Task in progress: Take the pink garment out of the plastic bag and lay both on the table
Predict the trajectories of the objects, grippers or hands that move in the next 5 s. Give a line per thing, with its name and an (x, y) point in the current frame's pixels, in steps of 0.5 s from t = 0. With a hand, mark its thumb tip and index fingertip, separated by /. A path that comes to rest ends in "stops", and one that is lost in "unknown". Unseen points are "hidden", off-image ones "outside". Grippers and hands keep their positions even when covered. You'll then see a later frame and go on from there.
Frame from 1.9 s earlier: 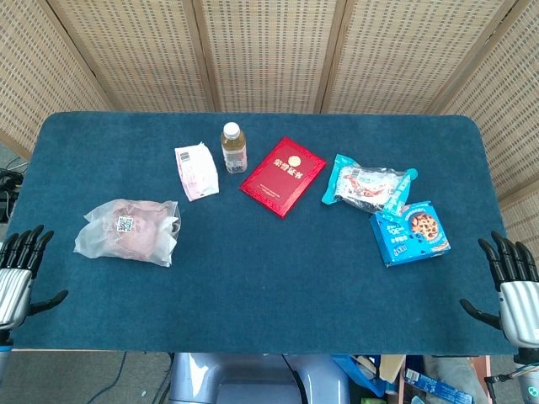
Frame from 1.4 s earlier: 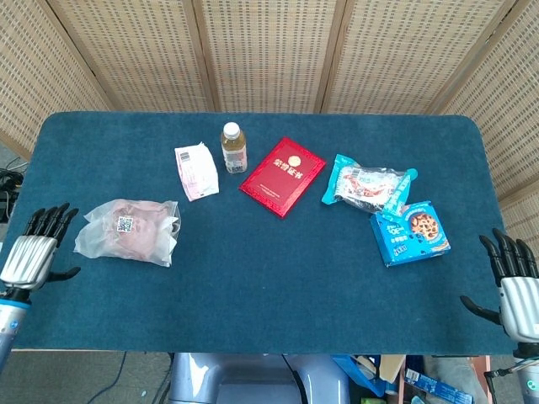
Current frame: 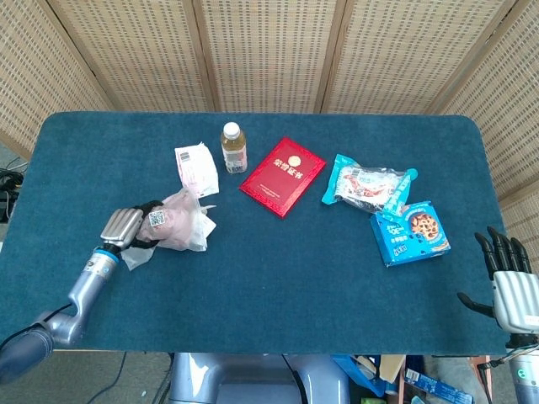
translucent plastic bag: (167, 225) (190, 220) (244, 220) (267, 222) (279, 225) (286, 227) (286, 228) (287, 234) (292, 238) (295, 240) (269, 264)
pink garment: (172, 221) (195, 216) (249, 218) (272, 220) (284, 223) (290, 226) (291, 226) (292, 232) (295, 235) (297, 237) (273, 259)
left robot hand: (157, 242)/(163, 204) (182, 237)/(182, 201) (233, 238)/(237, 197) (253, 240)/(259, 198) (265, 242)/(272, 200) (273, 246)/(281, 204) (275, 248)/(282, 205) (278, 250)/(283, 208) (278, 255)/(288, 203) (276, 262)/(283, 198) (218, 248)/(226, 188)
right robot hand: (458, 294)/(475, 233) (449, 290)/(464, 226) (436, 263)/(445, 199) (398, 246)/(399, 194) (355, 238)/(349, 197) (323, 249)/(316, 206) (318, 253)/(316, 205) (315, 251)/(312, 209) (316, 251)/(310, 211) (321, 254)/(309, 213) (303, 266)/(279, 228)

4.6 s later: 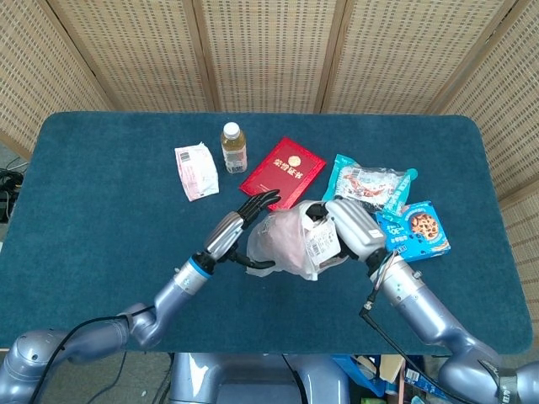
translucent plastic bag: (296, 241) (263, 269) (230, 278) (232, 243) (250, 242) (254, 242) (258, 246) (262, 247) (264, 247) (262, 241) (236, 229)
pink garment: (298, 238) (267, 264) (234, 270) (239, 238) (258, 237) (262, 238) (265, 240) (269, 240) (271, 241) (272, 234) (283, 223)
left robot hand: (275, 263)/(280, 198) (204, 244)/(212, 185) (158, 241)/(163, 181) (152, 251)/(164, 196) (165, 259)/(182, 211) (207, 259)/(225, 223) (224, 262)/(240, 232) (231, 265)/(246, 237) (233, 265)/(248, 238) (225, 258)/(238, 232) (187, 236)/(196, 218)
right robot hand: (322, 255)/(309, 214) (298, 269)/(272, 231) (257, 276)/(235, 242) (263, 248)/(251, 214) (284, 246)/(273, 213) (290, 246)/(278, 213) (289, 247)/(277, 214) (291, 246)/(279, 212) (292, 246)/(280, 211) (296, 242)/(285, 207) (312, 230)/(303, 198)

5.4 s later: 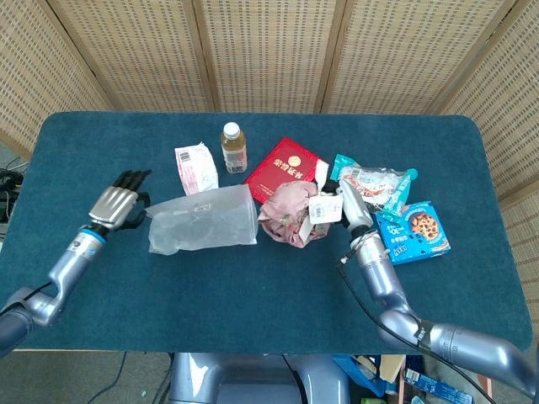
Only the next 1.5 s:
translucent plastic bag: (204, 219) (96, 210) (95, 212) (94, 214)
pink garment: (296, 213) (306, 219) (308, 235) (311, 250)
left robot hand: (145, 212)/(148, 205) (24, 198)/(25, 191) (39, 222)/(28, 192) (54, 247)/(30, 193)
right robot hand: (328, 219)/(322, 191) (335, 224)/(326, 197) (380, 245)/(378, 204) (426, 267)/(431, 211)

